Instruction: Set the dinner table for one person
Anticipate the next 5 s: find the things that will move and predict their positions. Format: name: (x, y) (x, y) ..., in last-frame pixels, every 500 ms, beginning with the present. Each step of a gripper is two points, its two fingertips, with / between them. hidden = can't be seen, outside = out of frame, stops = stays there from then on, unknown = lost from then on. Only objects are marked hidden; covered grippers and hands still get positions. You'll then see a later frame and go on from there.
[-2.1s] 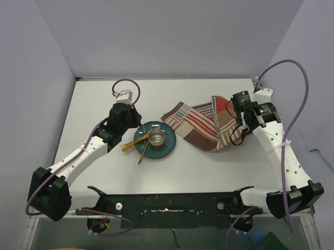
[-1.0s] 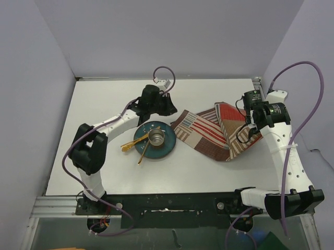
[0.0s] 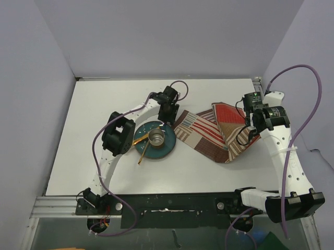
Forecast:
teal plate: (155, 140) (152, 144) (150, 147) stops
metal cup: (156, 137) (153, 142) (149, 147) stops
gold spoon: (146, 149) (141, 152) (135, 153) stops
robot's left gripper: (166, 122)/(173, 123) (168, 129)/(175, 131) (172, 136)/(178, 139) (173, 139)/(175, 139) (172, 130)/(173, 130) (174, 138)/(182, 140) (179, 140)/(180, 140) (178, 131)/(179, 132) (161, 107)/(162, 107) (182, 131)/(190, 133) (170, 135)/(181, 137)
robot's right gripper: (266, 130)/(268, 131) (264, 131)/(265, 131) (263, 131)/(265, 131) (263, 131)/(265, 132) (263, 125)/(265, 126) (262, 124)/(265, 125) (262, 124)/(264, 125) (260, 119)/(262, 119) (256, 117)/(258, 118) (254, 119)/(259, 120) (250, 122)/(256, 124)

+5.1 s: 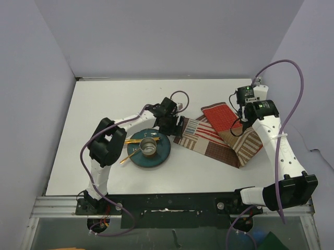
robot's left gripper: (170, 135)/(181, 137) (175, 143)/(183, 145) (177, 143)/(178, 144) (176, 103)/(177, 104) (168, 107)/(169, 107) (172, 126)/(178, 127) (171, 129)/(178, 129) (170, 129)/(177, 130) (177, 130)/(178, 130) (170, 118)/(171, 118) (156, 98)/(157, 98)
robot's right gripper: (250, 122)/(256, 124) (250, 123)/(257, 125) (250, 125)/(256, 126) (248, 125)/(253, 126) (237, 124)/(243, 125) (238, 126)/(251, 129) (248, 129)/(262, 135) (241, 130)/(254, 136) (241, 130)/(254, 136) stops

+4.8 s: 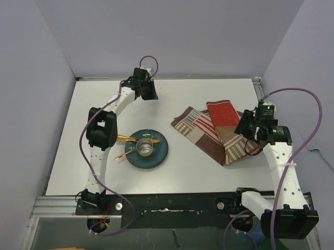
striped patchwork placemat: (218, 131) (218, 131) (218, 131) (217, 130) (217, 129) (209, 117) (201, 104) (199, 111) (207, 119) (211, 123) (212, 126)
robot's left gripper: (157, 99)/(158, 99) (172, 111)/(175, 111) (179, 119)/(182, 119) (182, 119)/(185, 119) (182, 119)/(185, 119) (184, 123)/(186, 123) (186, 126)/(188, 126) (186, 125)/(189, 125) (186, 125)/(188, 125) (184, 125)/(186, 125) (187, 117)/(190, 118)
robot's right gripper: (237, 130)/(249, 136) (244, 133)/(259, 139) (243, 143)/(256, 151) (253, 143)/(262, 154) (249, 142)/(250, 144) (218, 108)/(219, 109) (207, 66)/(208, 66) (236, 81)/(237, 81) (245, 117)/(247, 117) (233, 118)/(250, 122) (232, 109)/(240, 110)

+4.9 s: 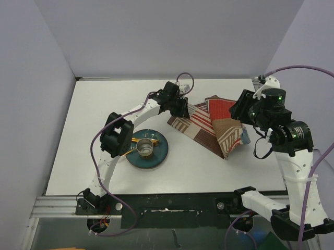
striped patchwork placemat: (212, 126) (211, 127) (209, 129) (204, 129) (199, 130) (197, 128) (198, 126) (198, 123) (198, 122) stops
robot's left gripper: (187, 117)/(189, 118) (193, 122)/(195, 122) (193, 129)/(195, 129) (164, 118)/(166, 118) (162, 119)/(165, 119) (166, 120)/(168, 120) (166, 120)/(168, 120) (165, 122)/(167, 122) (164, 125)/(166, 125) stops
robot's right gripper: (230, 109)/(240, 111) (227, 114)/(230, 115) (221, 119)/(222, 120) (209, 124)/(220, 126) (205, 126)/(216, 128) (192, 152)/(202, 153) (186, 146)/(194, 147) (185, 128)/(193, 128) (193, 111)/(201, 111) (208, 128)/(220, 130) (210, 130)/(222, 132)

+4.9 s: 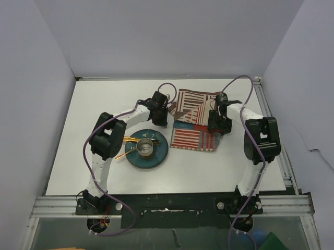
robot's left gripper: (165, 126)/(167, 126) (165, 126)/(167, 126) (167, 127)/(169, 128) (168, 128)/(170, 128) (168, 128)/(170, 128) (173, 131)/(179, 132) (173, 124)/(182, 127) (175, 122)/(183, 129) (174, 116)/(182, 123) (171, 110)/(179, 116) (173, 114)/(174, 115)
robot's right gripper: (211, 132)/(222, 134) (210, 125)/(220, 127) (206, 116)/(217, 117) (206, 122)/(215, 123) (208, 117)/(209, 117) (209, 127)/(210, 127) (205, 134)/(208, 134) (202, 135)/(205, 136) stops

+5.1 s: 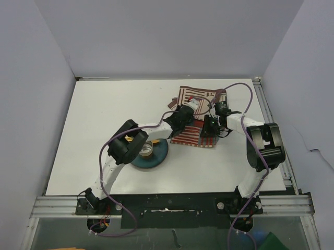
robot's left gripper: (175, 112)/(176, 113) (172, 103)/(175, 104) (181, 121)/(184, 122) (181, 131)/(184, 131) (182, 133)/(184, 134) (185, 136)/(187, 136) (185, 136)/(188, 136) (187, 137)/(190, 138) (191, 138)/(193, 139) (190, 138)/(194, 139) (168, 126)/(176, 127)
robot's right gripper: (200, 136)/(203, 137) (200, 136)/(203, 137) (201, 135)/(204, 136) (219, 121)/(223, 123) (212, 120)/(218, 122) (203, 122)/(209, 123) (208, 122)/(209, 122) (200, 108)/(201, 108) (183, 103)/(185, 101) (181, 87)/(186, 84) (198, 122)/(208, 121)

